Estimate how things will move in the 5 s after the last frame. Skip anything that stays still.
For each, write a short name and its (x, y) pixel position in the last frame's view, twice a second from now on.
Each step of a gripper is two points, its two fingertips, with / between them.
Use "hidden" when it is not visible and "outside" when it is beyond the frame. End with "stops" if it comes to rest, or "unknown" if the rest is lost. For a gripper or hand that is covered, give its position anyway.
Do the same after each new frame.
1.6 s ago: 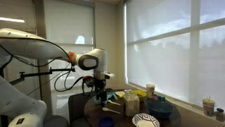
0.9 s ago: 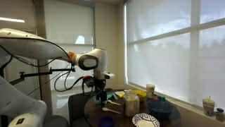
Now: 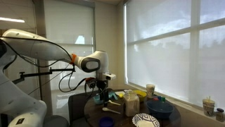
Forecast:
white plastic spoon: (110, 110) (110, 110) (110, 110) (110, 110) (110, 110) (110, 110) (110, 110) (110, 110) (110, 107) (110, 105) (110, 103)
gripper: (106, 106)/(102, 100) (109, 108)/(106, 102) (111, 108)/(108, 103) (112, 108)/(109, 103) (111, 111)/(109, 105) (111, 112)/(110, 106) (113, 111)/(112, 106) (113, 112)/(113, 107) (113, 112)/(113, 110) (114, 109)/(114, 108) (113, 103)/(114, 102)

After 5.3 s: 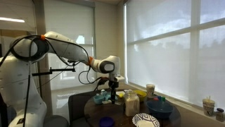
white plastic spoon: (110, 103) (111, 101) (112, 97) (116, 92) (120, 88) (127, 88) (134, 90) (137, 92) (136, 92) (136, 92) (135, 93)
gripper: (113, 103)/(114, 103) (114, 102)/(114, 101) (114, 97)/(115, 96) (120, 88)/(121, 88) (121, 88)/(121, 87) (130, 86)/(131, 86) (137, 89)/(137, 89) (140, 90)/(141, 89) (140, 90)/(140, 89) stops

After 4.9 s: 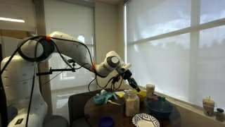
white plastic spoon: (136, 93) (135, 94) (133, 95) (132, 95) (133, 93) (133, 91) (132, 89) (127, 89) (119, 95) (116, 99) (112, 103)
gripper: (139, 91)/(139, 90) (138, 92)/(138, 91) (137, 92)/(137, 92) (136, 93)/(136, 92) (135, 93)/(136, 92) (138, 89)/(138, 89) (136, 88)/(137, 88) (131, 87)/(131, 87) (121, 94)/(122, 94) (119, 99)/(119, 98) (115, 104)/(116, 103)

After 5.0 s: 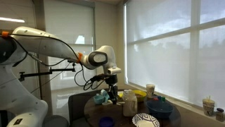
white plastic spoon: (112, 103) (106, 110) (111, 112) (115, 113) (115, 113) (114, 113) (114, 113) (114, 113) (114, 111) (114, 108) (114, 108)
gripper: (115, 104)/(116, 103) (109, 110)/(110, 109) (116, 111)/(117, 111) (118, 111)/(118, 110) (118, 111)/(118, 110) (118, 110)/(118, 110) (117, 110)/(117, 109) (117, 111)/(117, 111) (116, 108)/(117, 108) (117, 104)/(117, 104) (117, 103)/(117, 104)

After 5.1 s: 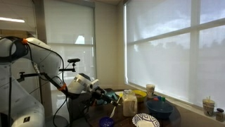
white plastic spoon: (114, 108) (115, 105) (118, 97) (120, 91) (126, 89) (132, 86) (132, 89) (131, 92) (130, 94) (129, 95) (128, 96)
gripper: (117, 104)/(117, 104) (118, 103)/(119, 102) (121, 93)/(121, 93) (123, 89)/(123, 89) (131, 82)/(131, 82) (134, 83)/(135, 82) (136, 87)/(137, 86) (134, 90)/(134, 89) (133, 91)/(133, 91) (132, 93)/(132, 93) (131, 94)/(132, 94)

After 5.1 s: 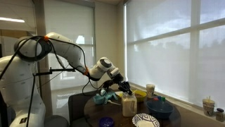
white plastic spoon: (128, 96) (128, 96) (130, 92) (130, 92) (131, 92) (128, 89) (120, 92) (109, 102) (107, 112) (109, 113) (111, 112)
gripper: (131, 94)/(132, 94) (131, 95)/(132, 94) (133, 91)/(134, 90) (133, 90)/(134, 89) (134, 91)/(135, 90) (132, 88)/(133, 87) (123, 91)/(124, 91) (112, 102)/(113, 101) (109, 112)/(110, 111) (113, 114)/(114, 114) (114, 112)/(115, 111)

